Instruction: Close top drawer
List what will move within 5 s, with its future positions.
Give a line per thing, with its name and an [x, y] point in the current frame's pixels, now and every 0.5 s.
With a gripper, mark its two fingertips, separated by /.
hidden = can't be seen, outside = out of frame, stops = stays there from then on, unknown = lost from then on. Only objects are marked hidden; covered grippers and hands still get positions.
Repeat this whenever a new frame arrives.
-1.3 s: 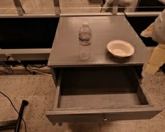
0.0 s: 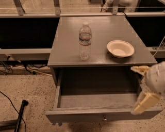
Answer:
gray wooden top drawer: [102, 93] [102, 93] [102, 93] [102, 93] [102, 93] [102, 93] [102, 93] [102, 93] [102, 92] [101, 91] [101, 88]
robot gripper with yellow fingers: [131, 68]/[133, 113] [133, 77]/[133, 120] [133, 83]/[135, 126] [135, 98]/[138, 127] [137, 117]/[138, 123] [139, 119]/[139, 122] [133, 121]/[133, 124] [124, 123]/[124, 126] [119, 122]/[119, 124] [114, 120]/[114, 122] [110, 117]/[110, 119]

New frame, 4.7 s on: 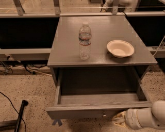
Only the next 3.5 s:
gray wooden top drawer: [101, 91] [101, 87] [100, 83] [99, 80] [98, 77] [98, 75] stops
robot gripper with yellow fingers: [112, 119]/[112, 121] [108, 115]/[108, 117] [103, 110]/[103, 112] [100, 105]/[100, 107] [97, 101]/[97, 103] [95, 100]/[96, 102] [94, 100]/[94, 102] [97, 105]/[97, 107]

